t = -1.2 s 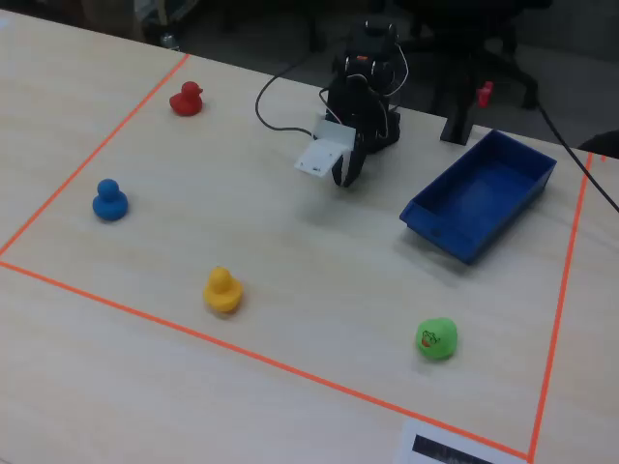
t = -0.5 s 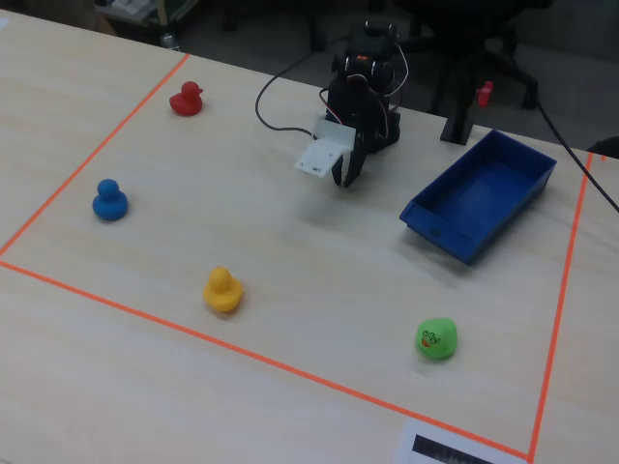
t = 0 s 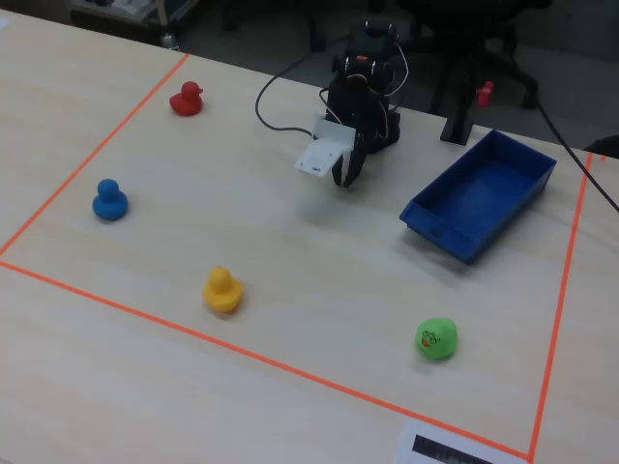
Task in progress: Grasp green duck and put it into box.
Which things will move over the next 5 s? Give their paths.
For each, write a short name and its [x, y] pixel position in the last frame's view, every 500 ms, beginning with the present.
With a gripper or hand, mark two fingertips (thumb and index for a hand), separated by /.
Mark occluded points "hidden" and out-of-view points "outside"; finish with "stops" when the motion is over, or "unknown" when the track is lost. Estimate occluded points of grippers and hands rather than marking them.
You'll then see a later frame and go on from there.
green rubber duck: [437, 338] [437, 338] [437, 338] [437, 338] [437, 338] [437, 338] [437, 338] [437, 338] [441, 330] [458, 290] [475, 251]
black robot gripper: [339, 185]/[345, 187] [336, 181]/[346, 184] [333, 177]/[347, 181] [351, 190]/[371, 193] [401, 227]/[432, 227] [439, 262]/[478, 259] [432, 287]/[472, 282] [424, 311]/[465, 306] [422, 324]/[462, 318] [439, 288]/[472, 286] [455, 253]/[483, 253]

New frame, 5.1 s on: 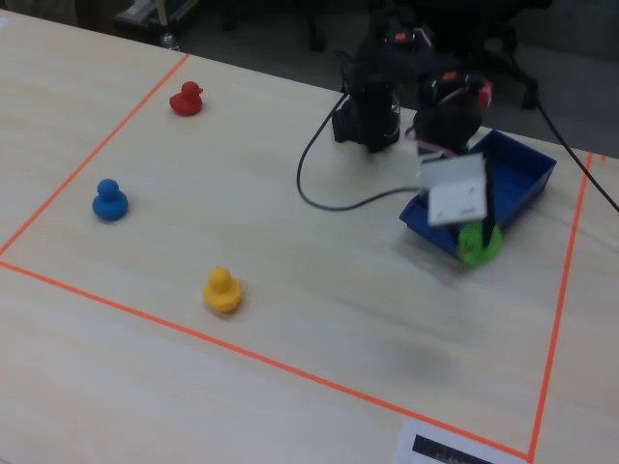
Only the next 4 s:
green rubber duck: [479, 243] [465, 171] [470, 163] [479, 171] [480, 181] stops
black robot gripper: [458, 246]/[486, 246] [452, 176]/[473, 177] [456, 168]/[477, 170] [464, 169]/[495, 171] [441, 161]/[478, 162] [346, 142]/[355, 140] [325, 180]/[334, 179] [336, 186]/[344, 187] [335, 184]/[343, 186]
human hand: outside outside outside outside outside outside [60, 11]/[53, 24] [66, 44]/[54, 48] [62, 50]/[49, 50]

